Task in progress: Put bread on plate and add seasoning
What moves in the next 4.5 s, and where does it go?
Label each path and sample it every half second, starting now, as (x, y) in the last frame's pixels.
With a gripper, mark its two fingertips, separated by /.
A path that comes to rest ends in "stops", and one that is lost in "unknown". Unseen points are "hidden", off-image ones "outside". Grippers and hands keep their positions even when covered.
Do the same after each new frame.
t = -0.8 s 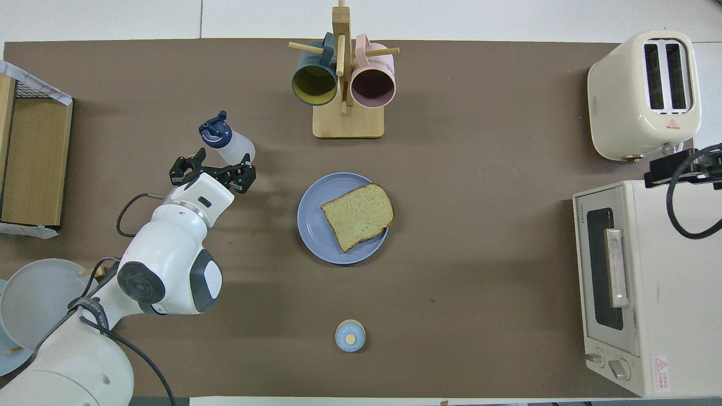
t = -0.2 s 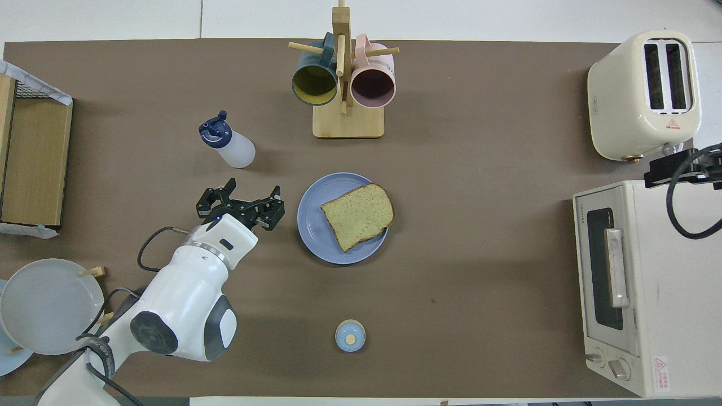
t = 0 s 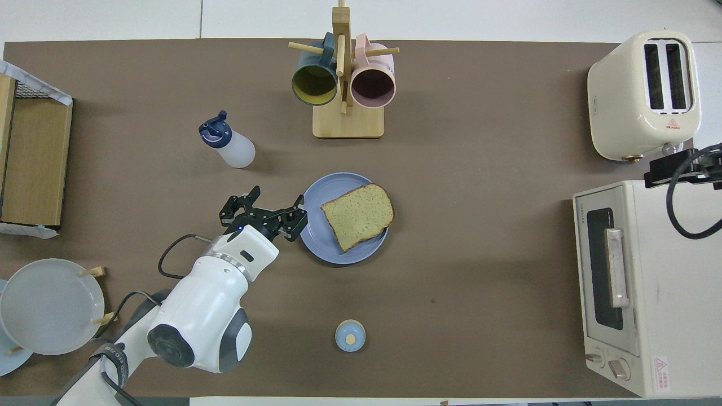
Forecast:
robot's left gripper: (299, 195)/(258, 187) (316, 192)/(276, 187) (319, 178)/(277, 176) (284, 150)/(238, 149) (222, 139)/(173, 138) (147, 140)/(90, 140) (118, 166)/(55, 165) (113, 183)/(50, 183) (110, 192)/(46, 191) (104, 187)/(39, 186)

